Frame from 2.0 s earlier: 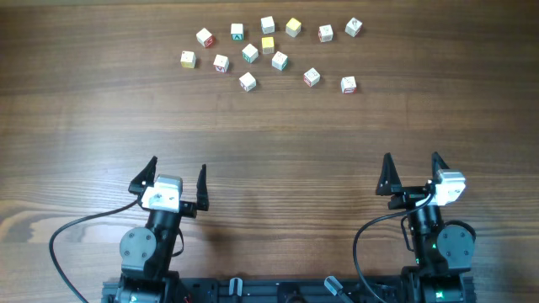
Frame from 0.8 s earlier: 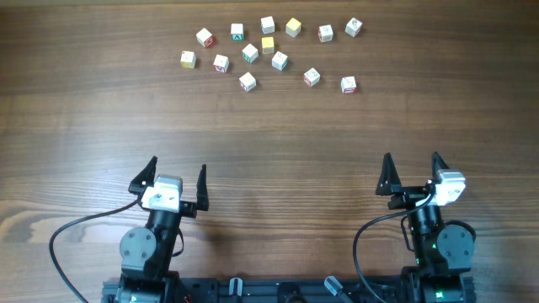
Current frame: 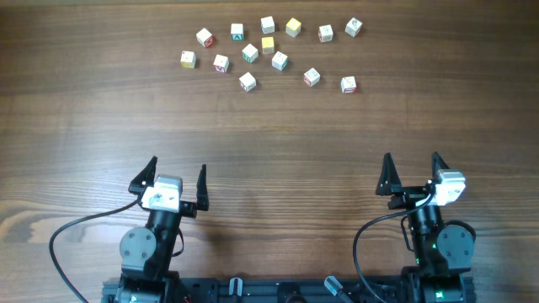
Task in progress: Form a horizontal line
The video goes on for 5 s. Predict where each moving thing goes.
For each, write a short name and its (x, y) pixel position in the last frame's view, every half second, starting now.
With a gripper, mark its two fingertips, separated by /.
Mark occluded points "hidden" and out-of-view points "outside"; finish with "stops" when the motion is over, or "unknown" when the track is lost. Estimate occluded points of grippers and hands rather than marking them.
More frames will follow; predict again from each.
robot's left gripper: (156, 158)/(202, 165) (156, 158)/(202, 165) (156, 158)/(202, 165) (161, 157)/(206, 167) (150, 153)/(200, 165) (152, 121)/(202, 131) (183, 75)/(227, 81) (197, 40)/(237, 48) (219, 26)/(254, 42) (228, 34)/(258, 49) (242, 47)/(258, 56)

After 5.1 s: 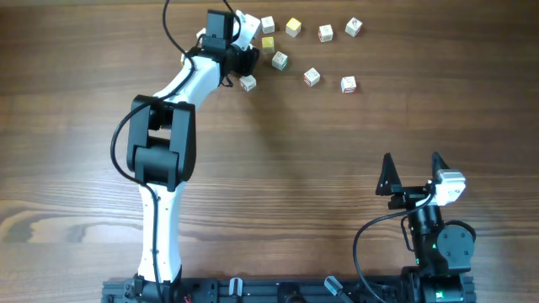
white block with green letters: (250, 53) (251, 52) hidden hidden (176, 83) (178, 106) hidden hidden (164, 146) stops
robot's left gripper: (244, 48)/(258, 56) (248, 50)/(255, 54) (238, 26)/(245, 30) (180, 27)/(192, 32) (169, 106)/(179, 106) (178, 133)/(188, 132) (156, 133)/(166, 132) (157, 147)/(172, 146) (145, 150)/(184, 147) (152, 93)/(193, 91) (198, 44)/(242, 57)

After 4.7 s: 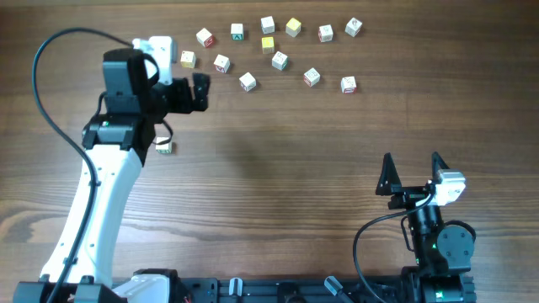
robot's left gripper: (169, 75)/(210, 78) (207, 26)/(252, 42) outside outside (248, 21)/(284, 29) (268, 52)/(296, 60) (272, 57)/(292, 63) (277, 59)/(284, 61) (247, 35)/(255, 37) (197, 70)/(206, 70) (198, 127)/(206, 126)

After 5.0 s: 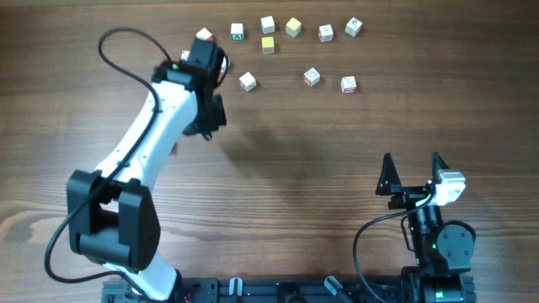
robot's left gripper: (198, 127)/(206, 126) (193, 144)/(200, 144) (180, 142)/(187, 141) (181, 143)/(188, 142) (180, 146)/(188, 146) (180, 143)/(189, 142) (178, 143)/(191, 142) (177, 143)/(192, 142) (175, 133)/(197, 131) (175, 106)/(200, 103) (185, 80)/(214, 77)

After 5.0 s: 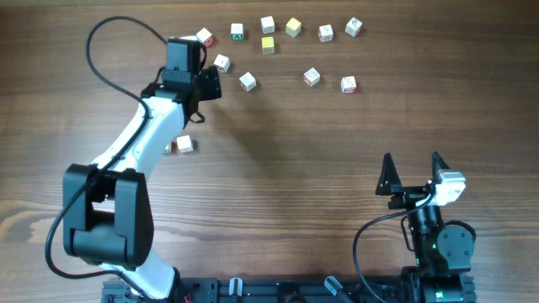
robot's left gripper: (185, 80)/(214, 77) (215, 51)/(254, 52) (231, 60)/(267, 54) (240, 81)/(260, 74) (242, 86)/(253, 83) (216, 87)/(225, 86) (204, 134)/(212, 133) (203, 144)/(214, 142) (194, 151)/(205, 149) (191, 147)/(203, 144) (193, 135)/(206, 131)

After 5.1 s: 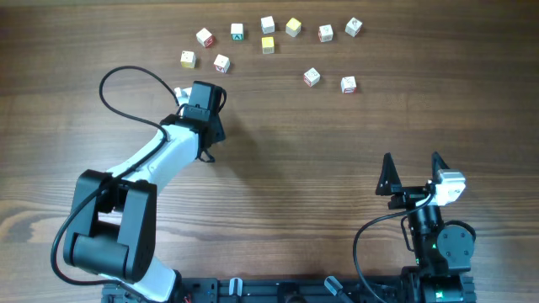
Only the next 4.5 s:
robot's left gripper: (194, 132)/(207, 128) (193, 120)/(211, 115) (194, 125)/(203, 122) (188, 122)/(192, 120) (188, 130)/(191, 128) (187, 138)/(190, 137) (186, 142)/(189, 141) (187, 123)/(194, 119) (196, 108)/(201, 105) (213, 118)/(214, 117)

